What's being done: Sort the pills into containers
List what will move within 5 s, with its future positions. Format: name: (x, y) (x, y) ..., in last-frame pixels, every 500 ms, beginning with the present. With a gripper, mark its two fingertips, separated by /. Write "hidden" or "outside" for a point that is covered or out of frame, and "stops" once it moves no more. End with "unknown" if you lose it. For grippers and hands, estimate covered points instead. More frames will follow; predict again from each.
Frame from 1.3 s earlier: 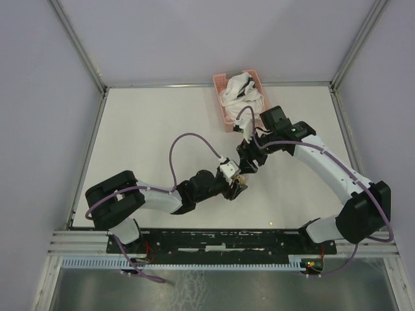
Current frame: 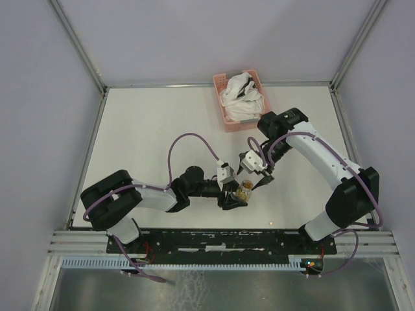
clear bottle of yellow pills: (244, 190) (243, 190) (240, 188) (235, 183) (232, 179) (232, 179) (233, 186) (233, 190) (231, 188) (228, 182) (229, 178)
robot's left gripper: (246, 192)/(248, 204) (245, 191)/(247, 203) (243, 190)/(245, 202) (234, 182)/(240, 192) (229, 178)/(237, 188) (234, 176)/(240, 187) (239, 189)/(238, 202) (239, 190)/(238, 203) (236, 189)/(236, 201) (230, 179)/(235, 190) (229, 179)/(234, 189)
robot's right gripper: (251, 190)/(237, 175) (249, 189)/(240, 180) (247, 189)/(240, 180) (237, 180)/(237, 171) (232, 177)/(236, 171) (242, 173)/(243, 154) (249, 188)/(234, 166) (240, 193)/(228, 178) (233, 189)/(228, 180) (227, 181)/(225, 170) (224, 179)/(224, 170)

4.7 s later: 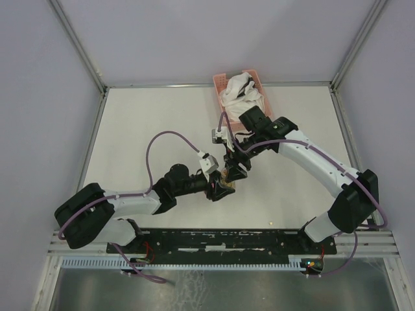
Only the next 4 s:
clear bottle of yellow pills: (228, 179) (230, 178) (237, 166) (244, 151) (243, 146) stops
robot's left gripper: (229, 178)/(234, 189) (229, 178)/(234, 189) (219, 171)/(230, 187) (201, 168)/(217, 180) (197, 166)/(214, 176) (181, 126)/(200, 129) (165, 114)/(186, 115) (162, 117)/(184, 119) (162, 118)/(183, 120)
robot's right gripper: (225, 181)/(225, 170) (224, 178)/(224, 169) (236, 164)/(238, 156) (239, 145)/(243, 137) (237, 147)/(247, 132) (263, 112)/(282, 98) (272, 97)/(296, 87) (270, 102)/(294, 92) (270, 102)/(294, 93)

